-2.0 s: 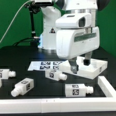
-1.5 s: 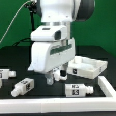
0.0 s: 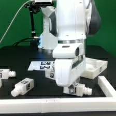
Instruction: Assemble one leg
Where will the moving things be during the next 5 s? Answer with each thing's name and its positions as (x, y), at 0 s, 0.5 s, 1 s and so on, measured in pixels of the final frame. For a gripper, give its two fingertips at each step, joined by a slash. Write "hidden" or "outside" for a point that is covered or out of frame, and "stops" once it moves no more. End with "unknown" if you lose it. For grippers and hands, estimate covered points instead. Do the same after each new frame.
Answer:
white table leg with tags: (77, 90) (51, 59) (51, 59) (38, 59) (32, 61) (29, 64) (26, 66) (25, 68) stops
gripper: (73, 93)/(76, 89) (47, 63)/(50, 61) (43, 62)/(47, 60) (30, 61)/(36, 59) (28, 61)/(34, 59) (25, 65)/(31, 64) (21, 69)/(27, 67) (20, 69)/(31, 65) (30, 65)/(45, 61) (50, 72)/(64, 68) (45, 74)/(57, 70)

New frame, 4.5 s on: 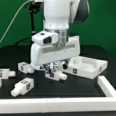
white table leg with tags: (55, 74) (55, 74) (48, 66) (45, 62) (45, 63) (44, 66) stops
white square tabletop: (84, 67) (84, 67) (84, 67) (84, 67) (84, 67) (84, 67) (84, 67) (84, 67) (84, 67) (83, 68) (82, 64)
gripper: (50, 72)/(64, 68) (45, 74)/(57, 70) (42, 69)/(47, 68) (39, 60)/(45, 59) (38, 62)/(44, 61) (36, 64)/(45, 62) (50, 58)/(63, 55) (66, 68)/(78, 65) (66, 71)/(77, 68) (69, 74)/(77, 71) (68, 70)/(69, 70)

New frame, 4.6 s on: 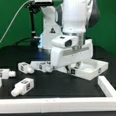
white square tabletop: (83, 68) (82, 63) (82, 56) (75, 62) (72, 67) (75, 75) (78, 80) (81, 85) (81, 87) stops
gripper: (71, 73)/(75, 72) (65, 66)/(66, 66) (61, 55)/(62, 55) (55, 58)/(57, 58) (48, 65)/(50, 65) (50, 73)/(51, 73) (51, 79)/(53, 79) (54, 86)/(56, 86) (54, 90)/(56, 90) (46, 85)/(61, 86) (45, 71)/(64, 72)

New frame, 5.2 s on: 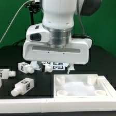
white table leg with tags: (23, 87) (23, 87) (23, 87) (23, 87) (24, 85) (26, 82) (47, 68) (51, 66) (65, 65) (70, 65) (76, 65)
gripper: (45, 71)/(64, 73) (43, 71)/(63, 72) (12, 70)/(32, 71) (11, 78)/(30, 80) (19, 82)/(34, 85) (23, 81)/(31, 82) (47, 65)/(53, 67) (50, 64)/(55, 67) (70, 63)/(72, 67) (76, 64)/(75, 68) (84, 64)/(82, 68)

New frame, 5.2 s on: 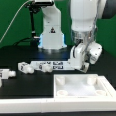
white table leg with tags: (79, 65) (81, 66) (82, 67) (82, 68) stops
gripper: (85, 64)/(83, 68) (87, 65)/(85, 69) (88, 65)/(86, 69) (90, 59)/(89, 67) (90, 52)/(98, 59) (86, 53)/(99, 58) (82, 54)/(99, 55) (81, 56)/(95, 55) (86, 61)/(97, 58) (83, 64)/(94, 62) (81, 63)/(92, 63)

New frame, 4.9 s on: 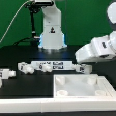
white table leg with tags: (82, 68) (82, 68) (82, 68) (82, 68) (83, 68) (82, 59) (79, 56) (80, 54) (84, 49) (91, 58) (90, 61)
gripper: (81, 63)/(92, 62) (81, 63)/(92, 63) (86, 65)/(95, 62) (82, 67)/(91, 66) (81, 68)/(87, 67) (80, 59)/(85, 59) (74, 56)/(80, 56) (80, 51)/(88, 51) (78, 48)/(87, 48) (86, 56)/(95, 56) (85, 59)/(94, 59)

